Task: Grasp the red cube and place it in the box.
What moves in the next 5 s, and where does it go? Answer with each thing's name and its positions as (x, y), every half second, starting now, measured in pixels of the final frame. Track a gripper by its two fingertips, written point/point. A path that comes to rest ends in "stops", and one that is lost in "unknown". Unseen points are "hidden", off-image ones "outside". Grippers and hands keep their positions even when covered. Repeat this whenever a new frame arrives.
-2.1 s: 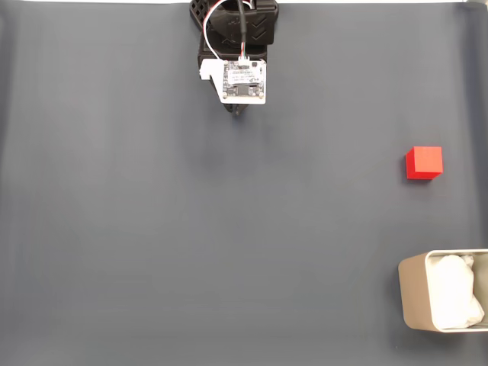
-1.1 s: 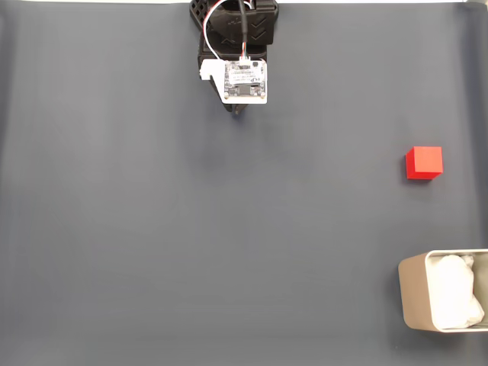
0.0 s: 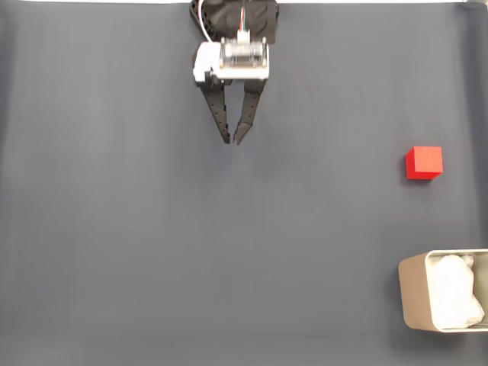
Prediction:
gripper: (252, 134)/(252, 134) (260, 134)/(260, 134) (281, 147)/(281, 147) (333, 152)/(333, 152) (381, 130)/(381, 130) (414, 121)/(419, 118) (430, 127)/(445, 117) (430, 143)/(486, 104) (412, 152)/(478, 107) (410, 161)/(474, 114) (420, 171)/(486, 125)

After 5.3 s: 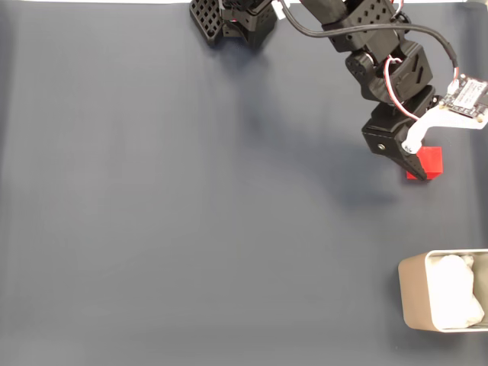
red cube: (424, 162) (424, 162) (424, 162) (424, 162) (423, 159) (422, 155) (420, 151) stops
gripper: (428, 176)/outside (430, 179)/outside (438, 181)/outside (440, 177)/outside (433, 174)/outside (425, 168)/outside (423, 162)/outside (416, 160)/(485, 119) (414, 166)/(469, 135) (412, 167)/(455, 139) (407, 166)/(442, 140)

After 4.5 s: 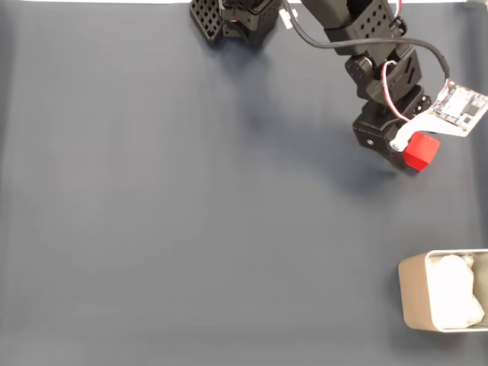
red cube: (420, 150) (420, 150) (416, 157) (416, 157) (424, 158) (444, 172) (463, 211) (470, 249) (472, 274) (467, 281) (464, 282)
gripper: (412, 167)/(455, 139) (407, 166)/(442, 140) (407, 167)/(426, 151) (407, 167)/(426, 152) (412, 167)/(431, 153) (432, 182)/(455, 167) (451, 224)/(481, 211) (461, 266)/outside (466, 288)/outside (458, 290)/(486, 280) (453, 290)/(481, 280)

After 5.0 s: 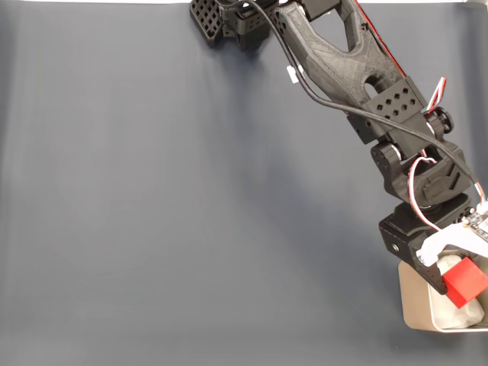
red cube: (464, 282) (465, 284) (465, 284) (449, 299) stops
gripper: (453, 290)/(481, 280) (455, 291)/(483, 282) (455, 291)/(486, 281) (456, 287)/outside (461, 290)/outside (461, 290)/outside (474, 297)/outside (378, 289)/(378, 289) (271, 174)/(271, 174) (254, 128)/(254, 128) (246, 97)/(246, 97)

